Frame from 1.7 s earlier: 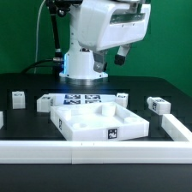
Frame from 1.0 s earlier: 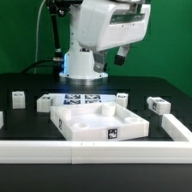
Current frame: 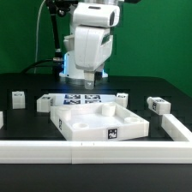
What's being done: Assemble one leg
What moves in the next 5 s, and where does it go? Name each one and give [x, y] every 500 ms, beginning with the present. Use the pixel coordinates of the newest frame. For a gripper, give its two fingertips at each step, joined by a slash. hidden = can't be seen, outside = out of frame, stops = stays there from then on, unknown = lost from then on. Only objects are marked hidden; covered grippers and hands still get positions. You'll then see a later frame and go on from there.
white square tabletop: [98, 121] [98, 121] [98, 121] [98, 121] [98, 121] [98, 121] [97, 121] [99, 122] [110, 124] [129, 129] [135, 130]
gripper: [90, 87]/[96, 80] [91, 90]/[93, 83] [94, 96]/[91, 89] [94, 97]/[87, 90] [94, 105]/[83, 96] [90, 113]/[81, 103] [87, 110]/[84, 106] [86, 109]/[85, 108] [100, 110]/[100, 109] [125, 116]/[124, 115] [129, 118]/[127, 115]

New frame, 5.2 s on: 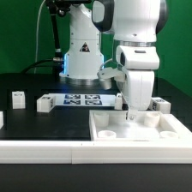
gripper: [130, 120]/[126, 113] [131, 122]/[125, 112] [137, 107]/[133, 99] [142, 100]/[141, 93] [141, 101]/[154, 96] [145, 102]/[166, 99] [151, 102]/[174, 99] [156, 101]/[178, 98] [156, 99]/[178, 96] [152, 100]/[174, 98] [150, 108]/[172, 106]

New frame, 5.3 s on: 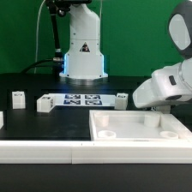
white table leg with tags: [159, 105] [157, 105] [157, 100] [158, 88] [159, 77] [160, 69] [160, 66] [162, 72] [161, 79] [164, 91] [169, 104]
gripper: [148, 110]/[169, 107] [153, 109]/[163, 108] [153, 109]/[163, 108] [155, 83]/[165, 82] [158, 87]/[168, 85] [155, 64]/[166, 63] [157, 64]/[169, 63] [156, 71]/[169, 70] [150, 77]/[164, 77] [157, 83]/[172, 83] [164, 100]/[179, 99]

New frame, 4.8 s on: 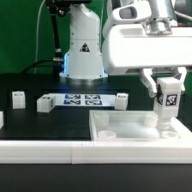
white table leg with tags: [167, 101] [171, 109] [172, 116] [174, 116] [175, 116] [175, 116] [175, 116] [175, 115] [173, 115] [171, 115] [171, 115]
gripper: [160, 96]/[175, 95] [164, 102]/[179, 101] [165, 110]/[180, 109] [165, 111]/[179, 110] [156, 112]/[187, 110] [158, 99]/[190, 97] [156, 108]/[188, 103] [156, 106]/[188, 100] [165, 105]/[180, 102] [162, 106]/[177, 103] [163, 105]/[180, 105]

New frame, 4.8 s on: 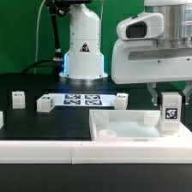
gripper: [162, 105]/[179, 104] [166, 104]/[183, 107] [167, 103]/[182, 106] [158, 101]/outside [162, 103]/outside [163, 106]/[188, 100] [162, 106]/[182, 100] [166, 105]/[177, 101] [164, 104]/[180, 103] [165, 103]/[182, 105] [168, 102]/[183, 106]

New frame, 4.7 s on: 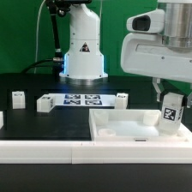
gripper: [167, 102]/[183, 106] [168, 102]/[183, 106] [159, 100]/outside [161, 102]/outside [162, 104]/[190, 100] [161, 105]/[184, 100] [167, 104]/[179, 102] [165, 103]/[181, 103] [166, 102]/[183, 105] [167, 102]/[181, 106] [164, 101]/[186, 108]

